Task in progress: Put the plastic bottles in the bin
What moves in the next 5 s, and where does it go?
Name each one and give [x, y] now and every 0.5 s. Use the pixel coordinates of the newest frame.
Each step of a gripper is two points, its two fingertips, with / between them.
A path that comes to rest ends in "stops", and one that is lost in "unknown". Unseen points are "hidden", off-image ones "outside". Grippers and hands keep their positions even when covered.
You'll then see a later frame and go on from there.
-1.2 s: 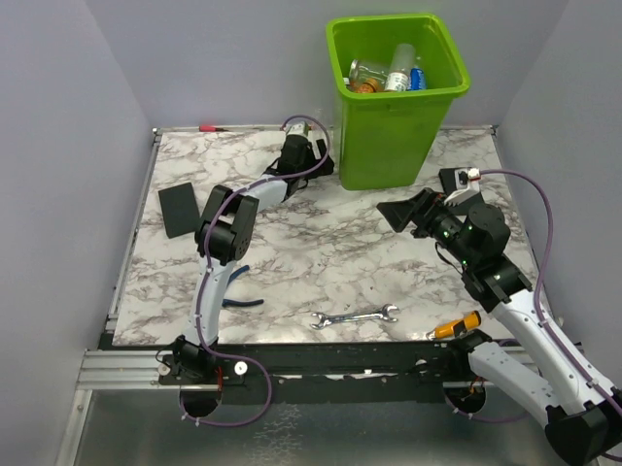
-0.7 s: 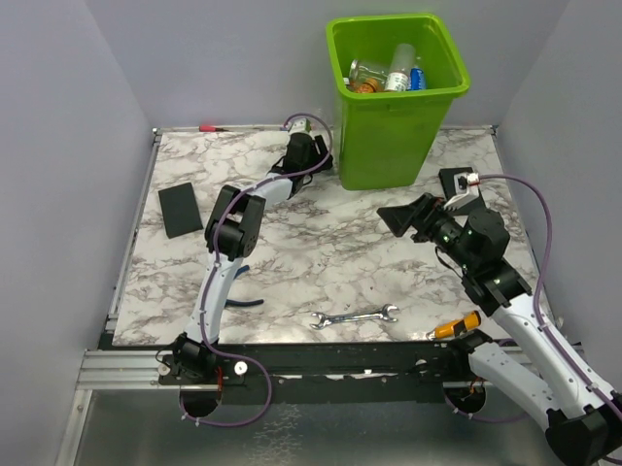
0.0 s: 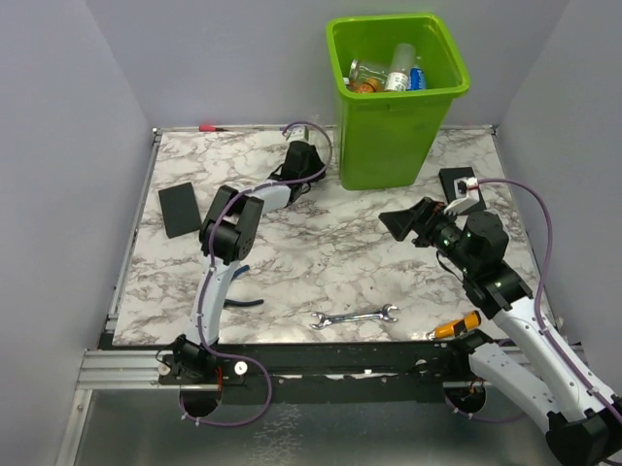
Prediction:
clear plastic bottle: hidden [276, 101] [326, 209] [342, 277] [349, 277] [353, 271] [359, 265] [374, 224] [419, 85] [443, 34] [428, 36]
robot's left gripper: [313, 168]/[321, 167] [274, 141]/[284, 141] [295, 231]/[301, 242] [303, 268]/[302, 281] [315, 270]/[311, 281] [321, 265]/[317, 276] [322, 264]/[318, 275] [312, 237]/[315, 280] [264, 209]/[302, 230] [233, 219]/[273, 223] [232, 221]/[272, 223]
robot's right gripper: [382, 214]/[404, 217] [368, 197]/[388, 193] [399, 197]/[423, 180] [384, 235]/[404, 217] [344, 290]/[359, 265] [336, 290]/[355, 263] [339, 278]/[345, 268] [358, 242]/[362, 237] [416, 67]/[429, 67] outside/[468, 2] [424, 26]/[432, 30]

